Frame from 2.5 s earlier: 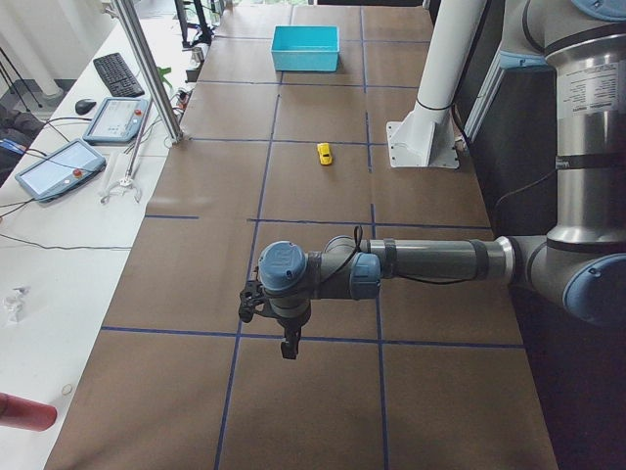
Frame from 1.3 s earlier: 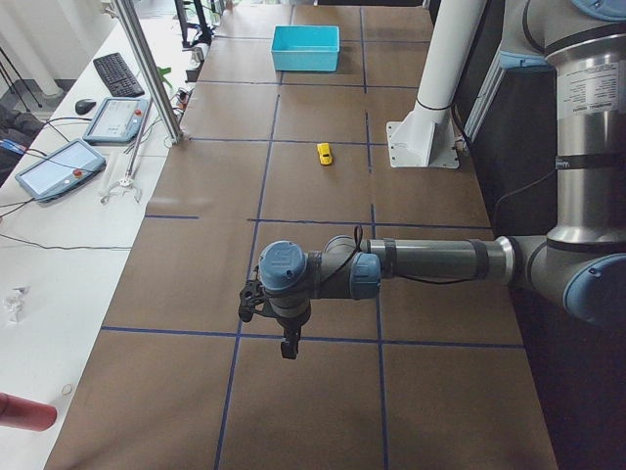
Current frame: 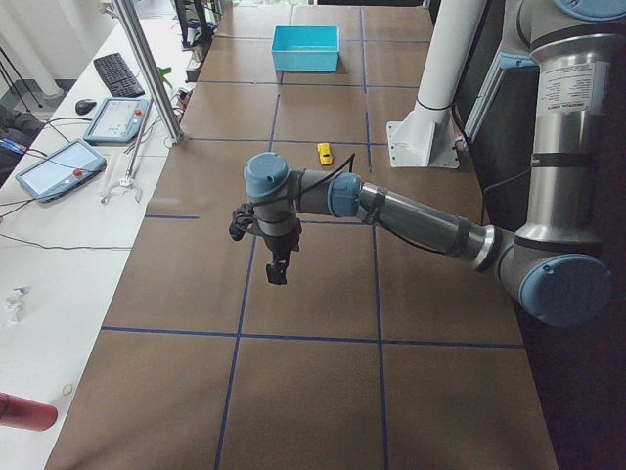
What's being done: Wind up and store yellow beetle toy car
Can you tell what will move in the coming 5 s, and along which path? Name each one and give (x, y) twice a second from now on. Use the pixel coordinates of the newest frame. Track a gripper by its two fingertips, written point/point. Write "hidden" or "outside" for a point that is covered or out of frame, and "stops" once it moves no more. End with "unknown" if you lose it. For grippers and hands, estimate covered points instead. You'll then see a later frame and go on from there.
robot's left gripper: (283, 281)/(295, 251) (274, 225)/(294, 203) (262, 183)/(290, 172) (271, 150)/(301, 146) (302, 130)/(328, 133) (303, 134)/(328, 136) (303, 138)/(326, 138) (313, 138)/(336, 137) (314, 144)/(336, 142) (310, 146)/(332, 145) (311, 147)/(332, 145)

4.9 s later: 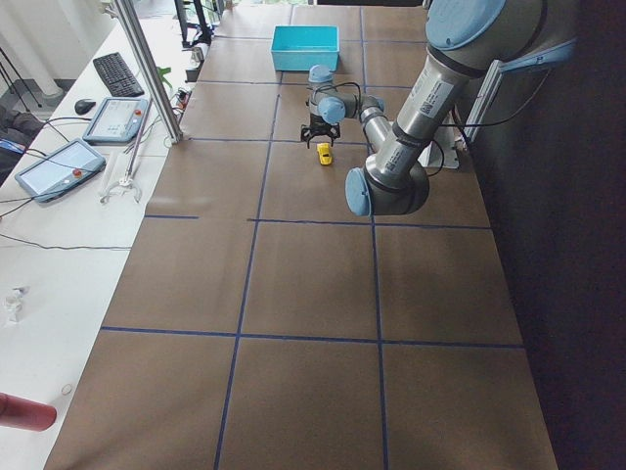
yellow beetle toy car: (325, 154) (325, 154) (325, 154) (324, 154) (323, 154) (319, 149) (316, 146) (315, 146) (313, 146) (312, 150) (311, 157)
robot's left gripper: (310, 147)/(331, 145) (315, 148)/(336, 145) (317, 148)/(338, 145) (316, 148)/(333, 147) (317, 150)/(328, 149) (312, 146)/(324, 146) (310, 139)/(322, 139) (308, 136)/(319, 137) (308, 138)/(320, 138) (310, 143)/(321, 143) (306, 152)/(318, 153)

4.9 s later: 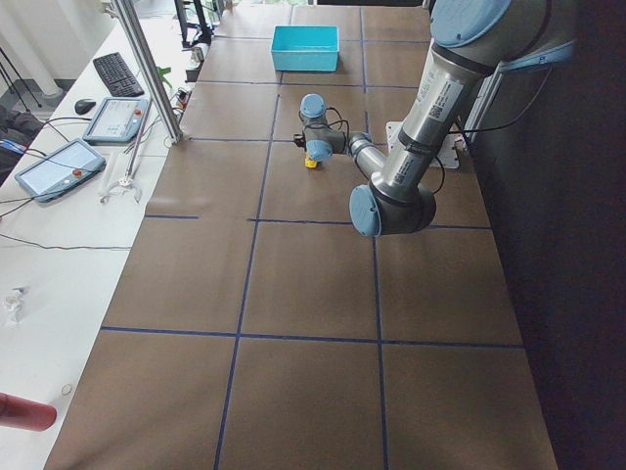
yellow beetle toy car: (311, 157) hidden hidden (319, 137) (326, 103) (331, 77) stops
robot's left gripper: (307, 150)/(319, 150) (305, 165)/(317, 166) (303, 180)/(321, 181) (296, 188)/(320, 188) (294, 195)/(318, 188) (290, 201)/(312, 187) (289, 207)/(307, 187) (276, 229)/(290, 205) (267, 271)/(279, 247) (274, 303)/(284, 276) (291, 334)/(294, 301)
robot's right gripper: outside outside outside outside outside outside outside outside outside (309, 18)/(300, 10) (324, 39)/(308, 33)

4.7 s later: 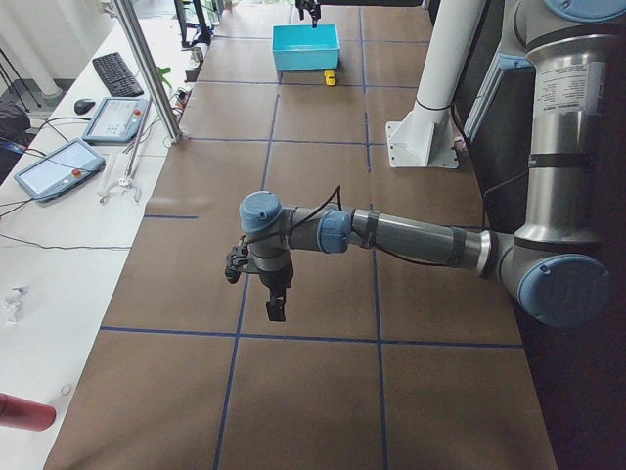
yellow beetle toy car: (331, 77) (331, 77) (331, 77) (331, 77) (331, 77) (331, 77) (331, 77) (331, 77) (328, 60) (326, 42) (319, 34)
robot's left gripper: (282, 319)/(288, 289) (296, 340)/(298, 306) (300, 351)/(305, 316) stops
robot's right gripper: (314, 28)/(302, 21) (329, 46)/(311, 42) (334, 61)/(315, 63) (339, 69)/(321, 74) (340, 68)/(323, 73) (341, 69)/(324, 74) (340, 72)/(323, 76) (340, 72)/(323, 77) (336, 74)/(327, 77) (332, 53)/(323, 54) (323, 24)/(314, 24)

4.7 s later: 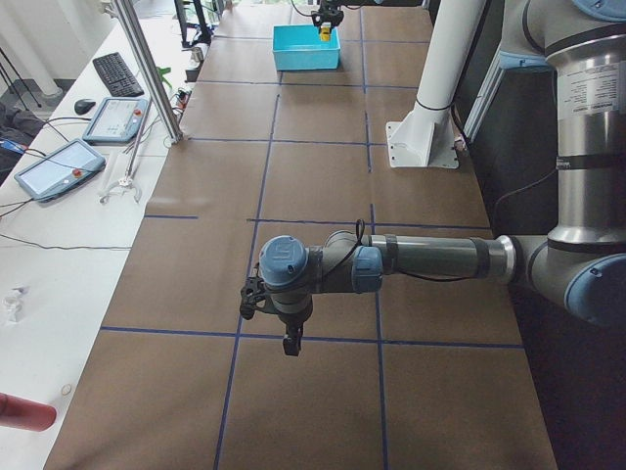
yellow beetle toy car: (325, 33) (315, 34) (308, 36) (308, 43) (309, 47) stops
robot's right gripper: (329, 34)/(320, 35) (318, 25)/(309, 24) (313, 35)/(304, 34) (313, 45)/(305, 45) (312, 49)/(304, 49) (317, 47)/(301, 46) (315, 18)/(300, 15) outside outside outside outside

